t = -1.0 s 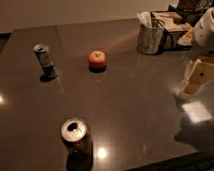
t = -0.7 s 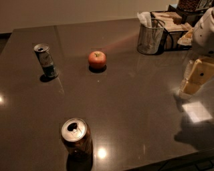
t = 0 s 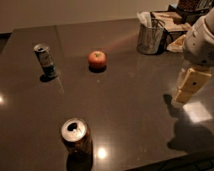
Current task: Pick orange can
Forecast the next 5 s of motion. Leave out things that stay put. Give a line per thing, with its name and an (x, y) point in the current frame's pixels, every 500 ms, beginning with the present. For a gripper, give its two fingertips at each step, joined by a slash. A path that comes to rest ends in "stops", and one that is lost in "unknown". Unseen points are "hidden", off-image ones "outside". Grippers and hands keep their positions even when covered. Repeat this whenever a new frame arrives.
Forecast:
orange can: (77, 138) (77, 138) (77, 138) (77, 138) (77, 138) (77, 138) (77, 138) (77, 138) (77, 138) (77, 139) (78, 132)
robot gripper: (168, 48)/(175, 106) (152, 60)/(163, 118) (138, 70)/(151, 131) (134, 70)/(144, 135) (129, 71)/(139, 138) (120, 74)/(131, 143) (104, 83)/(115, 156) (89, 92)/(98, 167) (76, 99)/(84, 170) (65, 116)/(67, 163) (65, 115)/(66, 150)

